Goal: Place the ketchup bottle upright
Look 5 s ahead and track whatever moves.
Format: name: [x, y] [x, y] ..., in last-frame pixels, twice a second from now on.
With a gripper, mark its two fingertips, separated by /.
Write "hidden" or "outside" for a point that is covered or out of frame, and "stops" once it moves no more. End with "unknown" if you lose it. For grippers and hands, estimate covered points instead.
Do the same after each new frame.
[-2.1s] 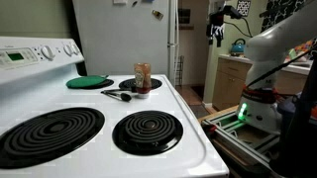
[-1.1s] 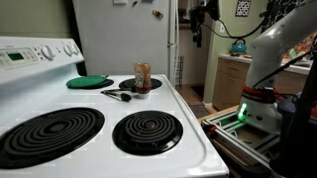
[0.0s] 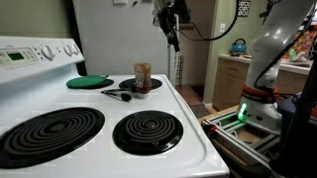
ketchup bottle: [143, 80] [143, 80] [143, 80] [143, 80] [144, 80] [145, 80] [145, 80] [144, 79] [137, 77] [134, 75] [139, 79]
gripper: [178, 52]/[172, 45] [165, 56]/[154, 50] [157, 59]/[142, 55] [151, 66]/[134, 62] [154, 68]/[137, 65] [150, 70]/[132, 69] [154, 71]/[139, 71] [150, 73]/[142, 74] [143, 69]/[135, 70] [141, 71]/[134, 72] [146, 75]/[142, 76]

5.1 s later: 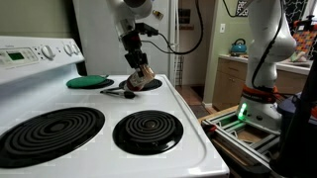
ketchup bottle: [140, 79] [141, 86] [143, 89] [143, 88] [143, 88] [143, 88] [143, 88] [140, 86] [136, 80] [134, 77] [133, 79]
gripper: [146, 75]/[142, 77] [147, 79]/[143, 80] [150, 81]/[146, 84] [146, 76]/[138, 79] [135, 81]/[128, 83] [132, 86]/[126, 89] [132, 88]/[128, 91] [129, 83]/[125, 85] [124, 67]/[120, 69] stops

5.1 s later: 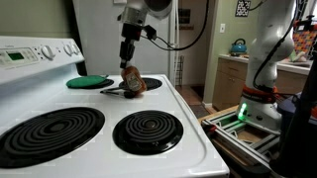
ketchup bottle: [133, 79] [128, 84] [124, 87] [124, 87] [124, 87] [124, 87] [124, 87] [124, 87] [122, 81] [130, 81] [129, 80]
gripper: [126, 67]/[123, 68] [131, 64]/[127, 65] [132, 62]/[128, 63] [130, 70]/[123, 71] [122, 73]/[113, 75] [116, 78]/[107, 81] [116, 82]/[107, 84] [114, 82]/[108, 83] [114, 71]/[108, 72] [122, 69]/[117, 69] [125, 65]/[120, 66]

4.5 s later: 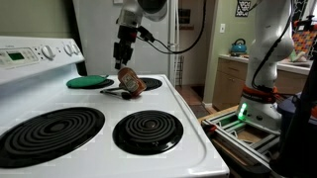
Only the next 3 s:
ketchup bottle: [131, 81] [129, 80] [131, 80] [136, 81] stops
gripper: [123, 69]/[118, 69] [124, 65]/[120, 65] [127, 64]/[124, 65] [133, 63]/[130, 65] [137, 58]/[134, 60] [148, 51]/[145, 50] [161, 41]/[159, 37]

